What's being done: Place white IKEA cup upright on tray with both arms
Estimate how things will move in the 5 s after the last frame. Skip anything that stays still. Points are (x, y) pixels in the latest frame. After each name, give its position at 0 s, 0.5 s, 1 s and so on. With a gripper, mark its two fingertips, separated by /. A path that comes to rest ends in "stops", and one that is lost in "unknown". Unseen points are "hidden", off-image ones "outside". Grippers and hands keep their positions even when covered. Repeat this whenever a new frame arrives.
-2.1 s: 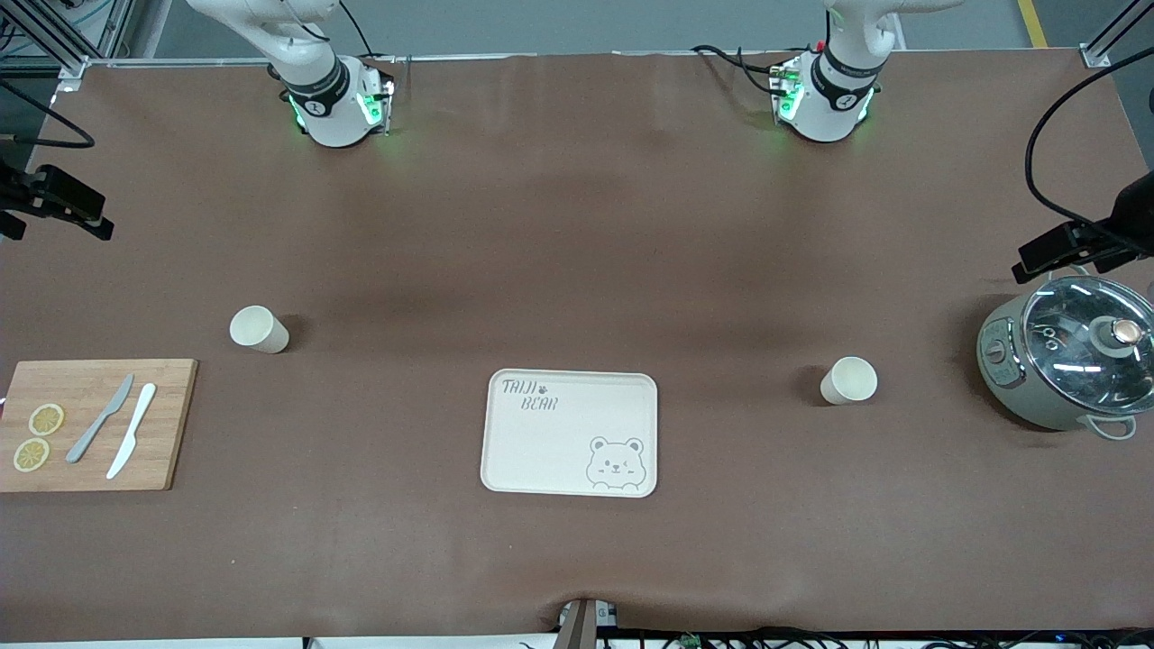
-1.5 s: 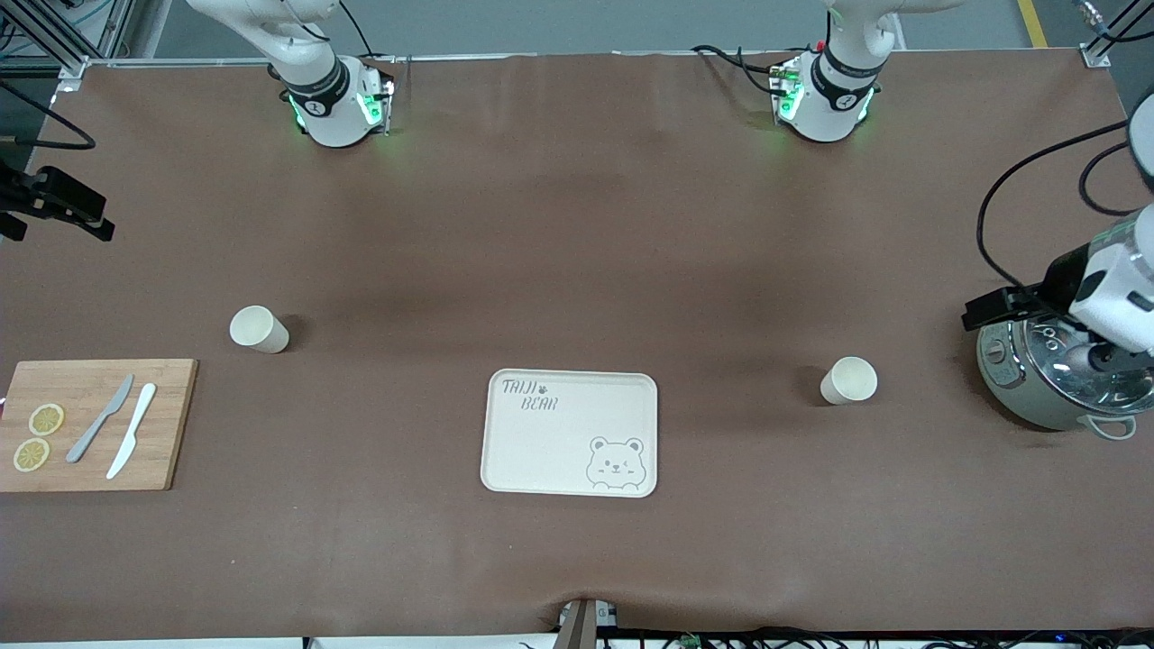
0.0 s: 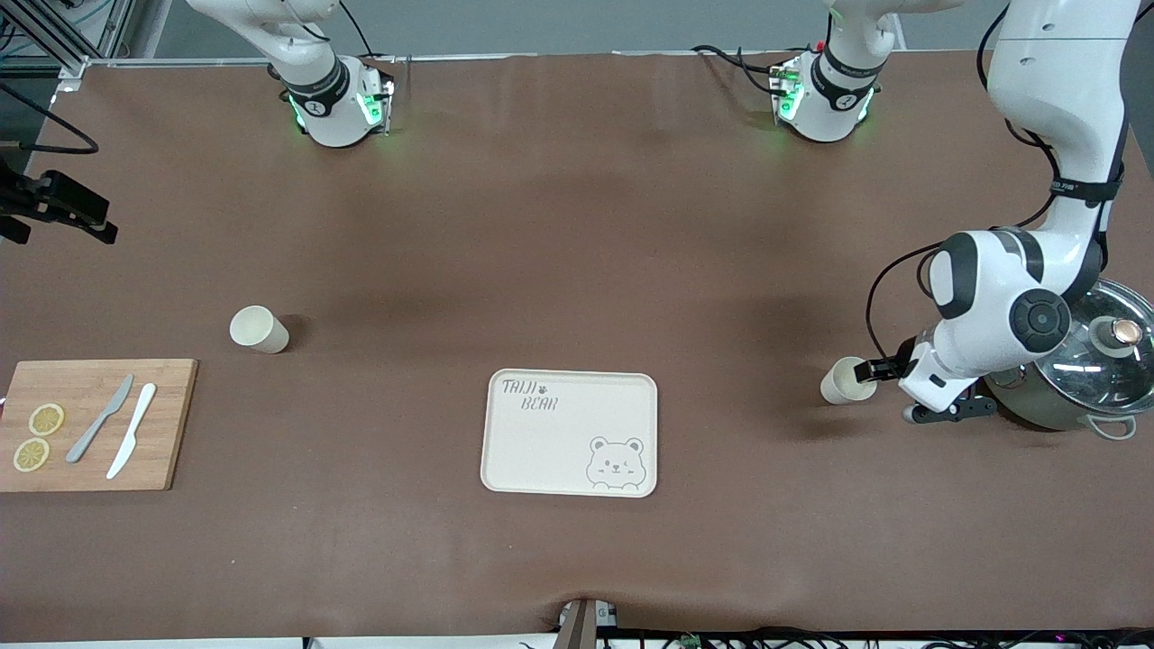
white cup: (849, 380) (843, 391) (816, 400) (761, 408) (698, 414) (637, 416) (614, 416) stops
white cup: (258, 328) (258, 328) (258, 328) (258, 328) (258, 328) (258, 328) (258, 328) (258, 327) (260, 323) (304, 344) (379, 371)
robot's left gripper: (862, 378)/(901, 373) (866, 389)/(875, 389) (849, 401)/(852, 401) (801, 411)/(803, 410) (707, 408)/(709, 408) (644, 420)/(646, 419) (625, 419)/(638, 414) (623, 426)/(670, 411) (683, 433)/(736, 413) (776, 426)/(833, 401) (916, 369)/(987, 348)
robot's right gripper: (31, 236)/(111, 236) (35, 237)/(114, 237) (35, 237)/(114, 237) (35, 238)/(114, 238) (70, 275)/(140, 276) (134, 319)/(189, 323) (195, 321)/(241, 325) (224, 321)/(248, 323) (238, 319)/(240, 319) (279, 338)/(280, 338) (408, 372)/(409, 373)

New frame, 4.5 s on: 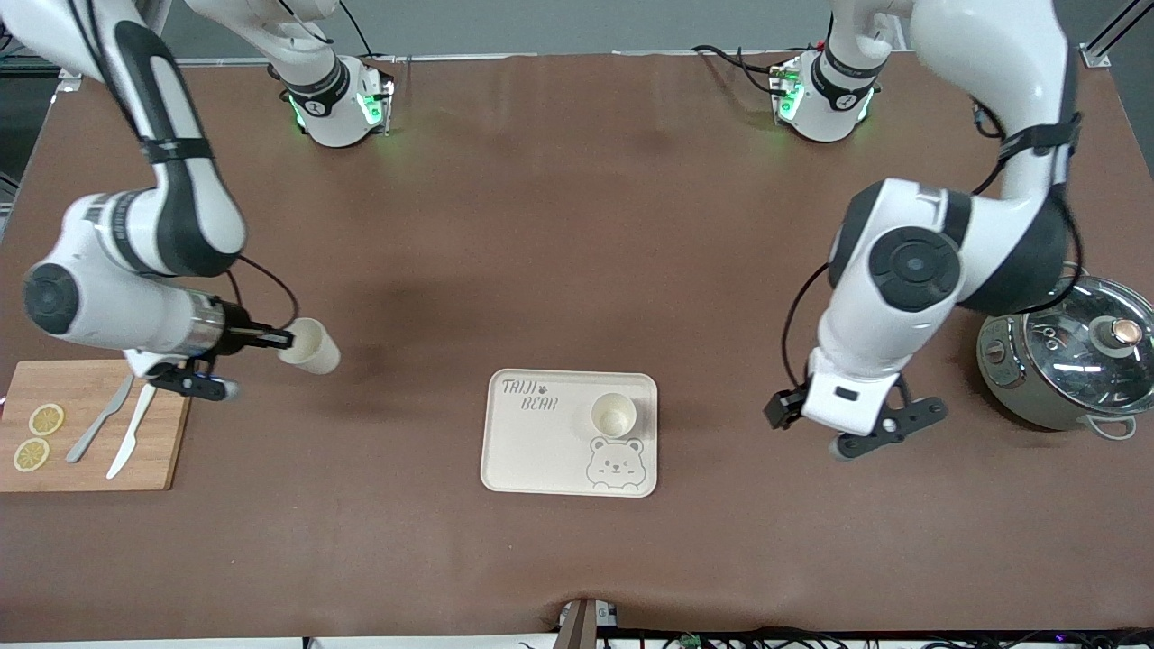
white cup: (308, 346) (387, 374) (465, 401) (509, 417) stops
robot's left gripper: (786, 422)/(844, 397) (926, 362)/(998, 342) (1001, 314)/(1085, 300) (1039, 301)/(1128, 290) (1041, 281)/(1133, 273) (1016, 231)/(1101, 226) (1014, 212)/(1096, 207) (988, 211)/(1070, 208) stops
robot's right gripper: (291, 340)/(293, 340) (413, 376)/(415, 377) (466, 404)/(467, 405) (502, 401)/(504, 403) (477, 388)/(505, 410) (361, 370)/(407, 401) (195, 345)/(253, 362) (114, 267)/(183, 277) (101, 227)/(178, 224) (55, 218)/(133, 220) (66, 225)/(141, 228)

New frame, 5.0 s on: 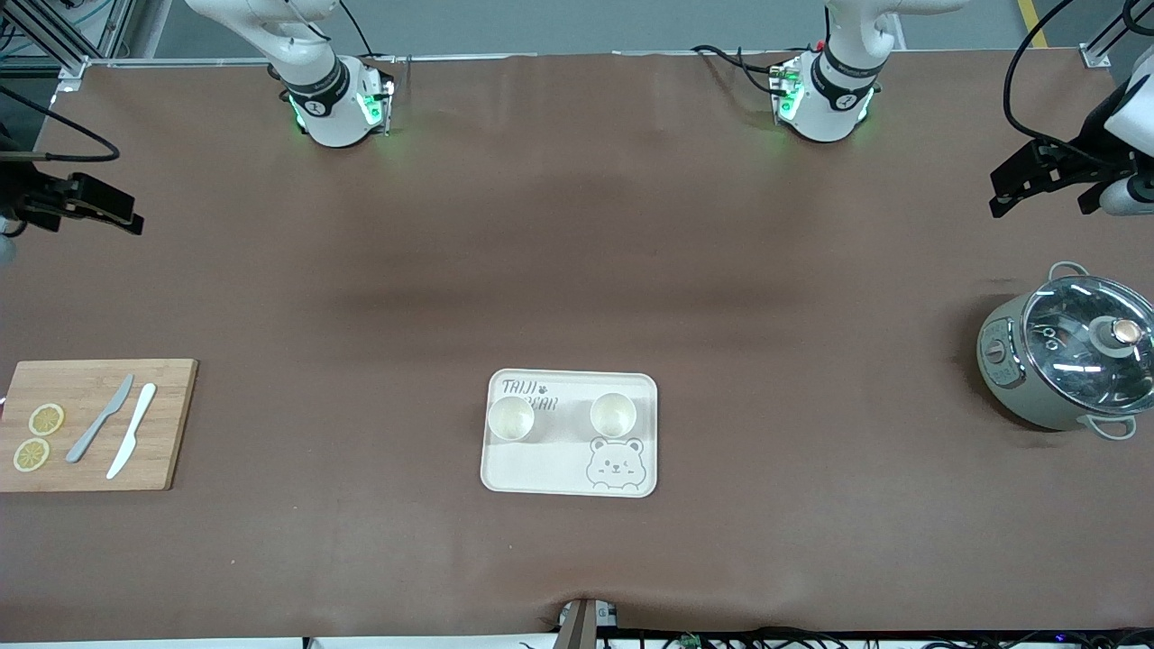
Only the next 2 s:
robot's right gripper: (64, 224)/(139, 227) (70, 230)/(144, 233) (86, 236)/(158, 237) (89, 237)/(160, 237) unknown

